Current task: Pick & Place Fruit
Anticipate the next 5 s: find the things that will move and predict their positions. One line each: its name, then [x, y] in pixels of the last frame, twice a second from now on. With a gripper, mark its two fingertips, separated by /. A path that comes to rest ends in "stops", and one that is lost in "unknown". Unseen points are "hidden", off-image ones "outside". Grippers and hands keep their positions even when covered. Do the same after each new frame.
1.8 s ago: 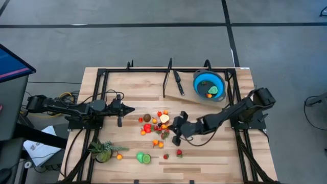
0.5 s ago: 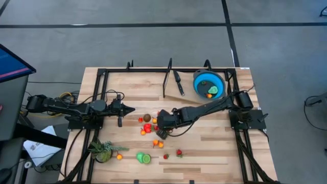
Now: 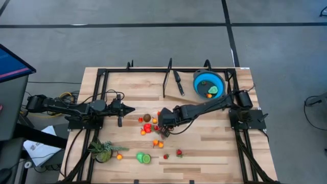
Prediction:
robot's right gripper: [167, 122]/[167, 122] [166, 119]/[168, 116] [163, 122]/[170, 114] [160, 122]/[167, 114] [159, 121]/[167, 113] [159, 118]/[167, 111] [159, 115]/[168, 108] stops

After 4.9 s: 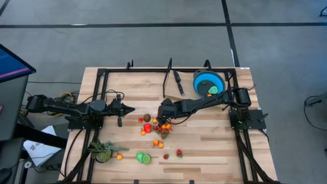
strawberry: [155, 128] [155, 128] [155, 128] [155, 129] [154, 133] [153, 136] stops
robot's right gripper: [160, 116]/[170, 109] [160, 117]/[170, 110] [160, 118]/[170, 111] [159, 119]/[169, 112] [157, 125]/[167, 117] [158, 124]/[167, 117] stops

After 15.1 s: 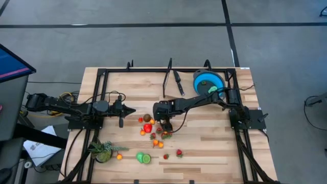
pale apple half: [163, 120] [162, 118] [162, 118] [162, 118] [163, 118] [173, 108] hidden hidden hidden hidden hidden
robot's right gripper: [161, 125]/[160, 114] [161, 125]/[161, 114] [160, 124]/[161, 115] [160, 123]/[161, 115] [161, 123]/[161, 115] [170, 117]/[170, 109] [192, 99]/[194, 91] [202, 83]/[207, 78] [203, 83]/[207, 77] [195, 85]/[196, 83] [187, 100]/[188, 99]

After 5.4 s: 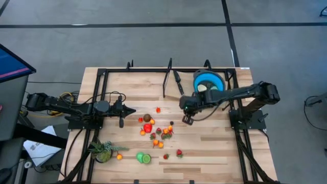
robot's right gripper: [186, 111]/[186, 111] [185, 121]/[185, 121] [187, 119]/[187, 119] [188, 117]/[189, 117] [186, 113]/[191, 109] [184, 111]/[190, 105] [185, 114]/[190, 107] [184, 115]/[189, 108] [184, 117]/[188, 110] [181, 120]/[185, 113] [182, 120]/[186, 112]

